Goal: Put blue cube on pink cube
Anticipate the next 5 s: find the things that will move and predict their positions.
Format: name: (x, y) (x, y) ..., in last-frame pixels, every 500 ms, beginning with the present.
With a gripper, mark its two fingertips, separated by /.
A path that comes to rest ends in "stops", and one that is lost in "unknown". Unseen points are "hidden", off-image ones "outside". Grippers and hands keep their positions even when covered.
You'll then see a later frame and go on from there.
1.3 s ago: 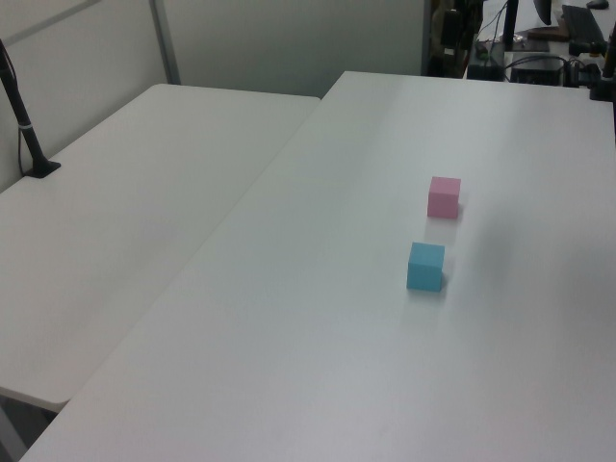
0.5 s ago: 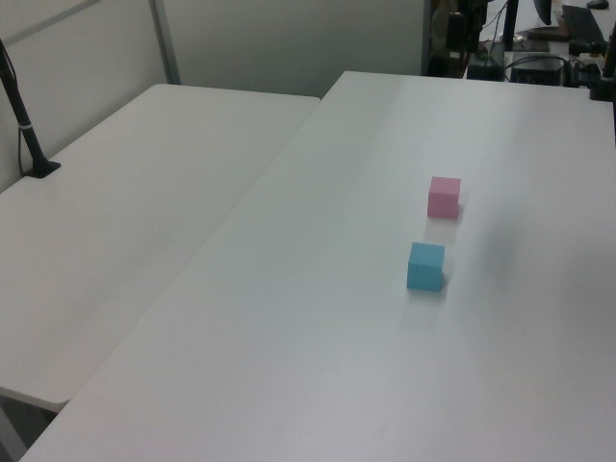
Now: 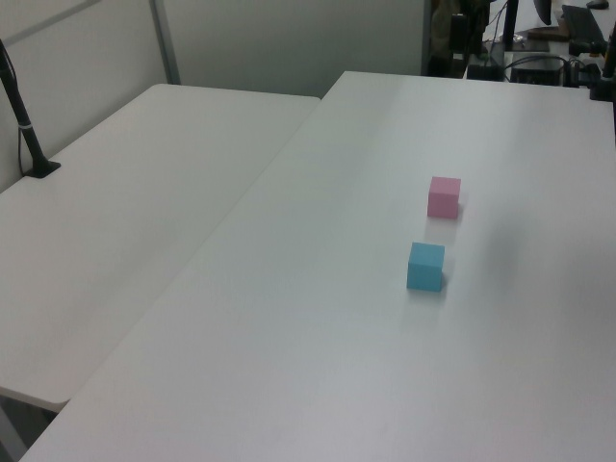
blue cube: (425, 267) (425, 267) (425, 267) (425, 267) (425, 267) (425, 267) (430, 225) (439, 165) (447, 140) (445, 171) (446, 172)
gripper: (475, 55)/(460, 72) (478, 56)/(463, 74) (471, 68)/(460, 86) (439, 148)/(430, 171) (428, 224)/(421, 252) (429, 249)/(425, 278) (427, 251)/(424, 271) (443, 141)/(440, 155) (447, 138)/(443, 152) (448, 169)/(445, 184) (450, 168)/(446, 191)

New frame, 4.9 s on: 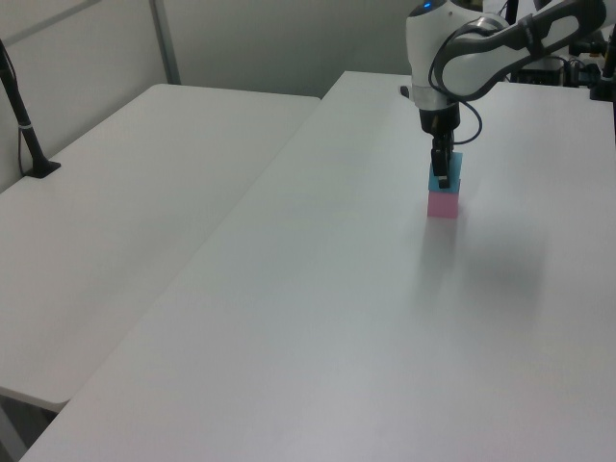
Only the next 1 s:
gripper: (449, 169)/(445, 188) (439, 134)/(433, 156) (467, 88)/(459, 106)

